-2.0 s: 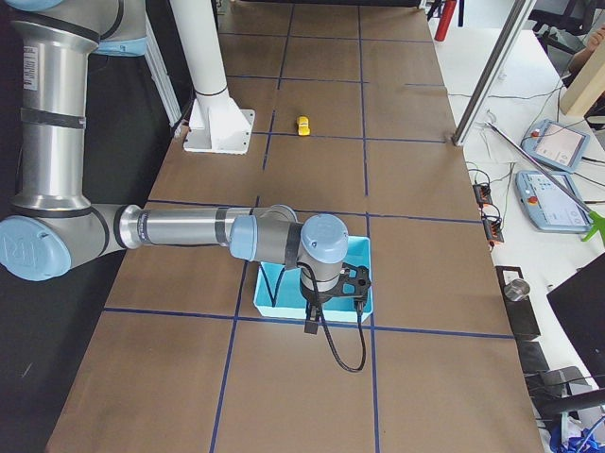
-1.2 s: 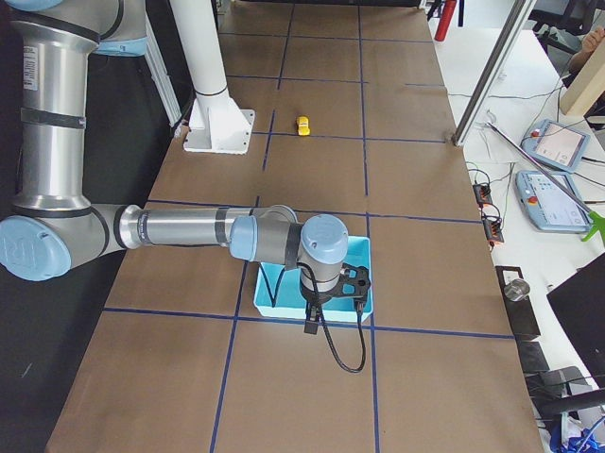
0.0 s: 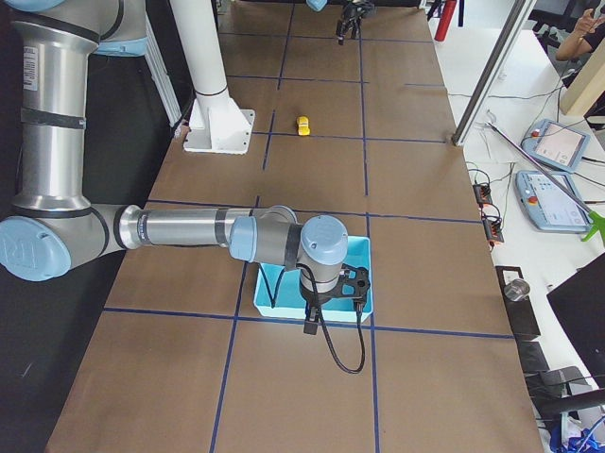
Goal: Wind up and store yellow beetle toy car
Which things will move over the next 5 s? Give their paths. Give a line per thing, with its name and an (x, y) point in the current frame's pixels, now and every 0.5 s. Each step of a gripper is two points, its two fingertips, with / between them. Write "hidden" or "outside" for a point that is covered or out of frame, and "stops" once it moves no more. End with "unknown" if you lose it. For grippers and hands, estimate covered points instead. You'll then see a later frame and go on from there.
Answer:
yellow beetle toy car: (303, 126) (303, 126) (303, 126) (303, 126) (303, 126) (303, 126) (303, 126) (305, 126) (308, 127) (315, 129) (321, 131)
robot's left gripper: (357, 44)/(345, 49) (345, 68)/(329, 70) (324, 93)/(304, 93) (323, 108)/(302, 107) (323, 119)/(302, 118) (322, 125)/(302, 125) (315, 129)/(296, 130) (315, 131)/(299, 131) (320, 132)/(308, 132) (333, 135)/(321, 135) (332, 138)/(321, 138)

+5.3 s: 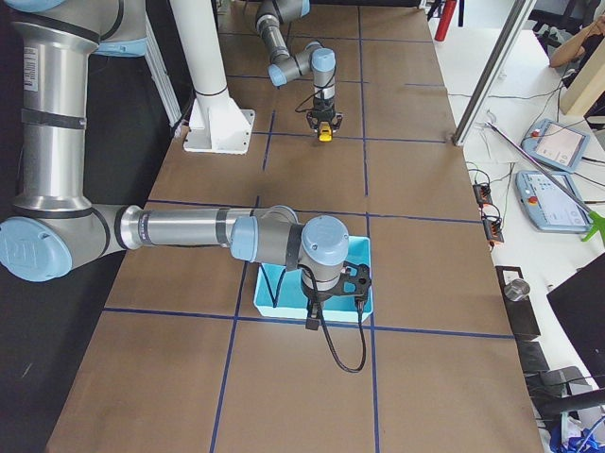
yellow beetle toy car: (325, 132) (325, 134) (325, 133) (324, 132) (324, 130) (325, 126) (325, 122) (324, 119) (324, 115) stops
robot's left gripper: (333, 140)/(322, 139) (334, 142)/(322, 142) (334, 142)/(322, 141) (332, 141)/(321, 140) (332, 140)/(321, 139) (334, 135)/(322, 134) (333, 131)/(322, 130) (332, 127)/(321, 126) (331, 124)/(321, 123) (331, 120)/(320, 118) (331, 118)/(321, 116)

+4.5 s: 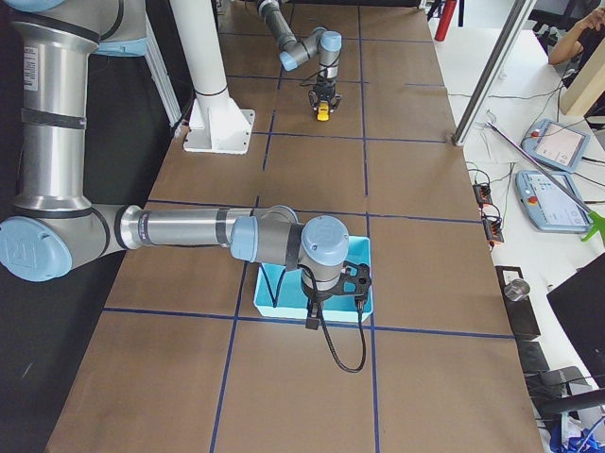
yellow beetle toy car: (323, 111) (323, 114) (322, 116) hidden hidden hidden hidden hidden hidden (315, 231) (315, 231)
robot's left gripper: (331, 120)/(320, 118) (331, 118)/(321, 116) (333, 117)/(318, 114) (335, 116)/(317, 112) (339, 113)/(321, 110) (350, 103)/(331, 101) (367, 85)/(349, 85) (375, 65)/(358, 67) (373, 31)/(360, 35) outside/(353, 6) outside/(353, 0)
robot's right gripper: (318, 287)/(313, 321) (318, 287)/(313, 321) (318, 287)/(313, 321) (318, 287)/(313, 321) (318, 287)/(313, 321) (318, 287)/(313, 321) (318, 287)/(313, 321) (319, 286)/(314, 320) (328, 266)/(327, 299) (344, 218)/(354, 245) (329, 192)/(345, 213)

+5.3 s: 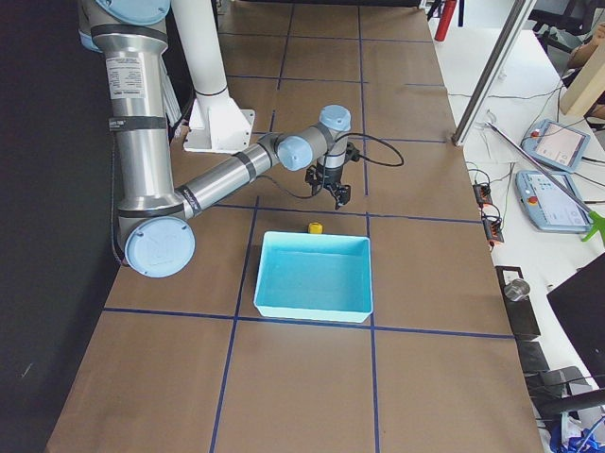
yellow beetle toy car: (315, 231) (315, 231) (315, 231) (315, 231) (315, 231) (317, 230) (322, 227) (318, 237) (309, 255) (300, 273) (297, 282)
robot's right gripper: (315, 196)/(337, 209) (306, 218)/(331, 224) (299, 227)/(324, 229) (301, 230)/(327, 231) (301, 231)/(326, 231) (305, 232)/(326, 232) (316, 231)/(329, 231) (314, 206)/(329, 205) (301, 225)/(316, 225) (289, 261)/(305, 262) (290, 284)/(305, 285)

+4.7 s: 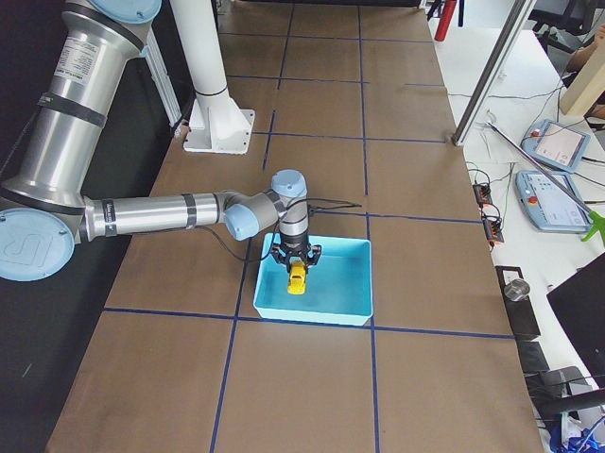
robot's right gripper: (290, 271)/(306, 272) (290, 285)/(305, 286) (294, 280)/(309, 281) (296, 279)/(311, 280) (286, 269)/(314, 271) (279, 270)/(307, 280) (289, 278)/(310, 303) (293, 277)/(296, 311) (306, 293)/(300, 329) (310, 296)/(305, 332) (309, 297)/(303, 333)

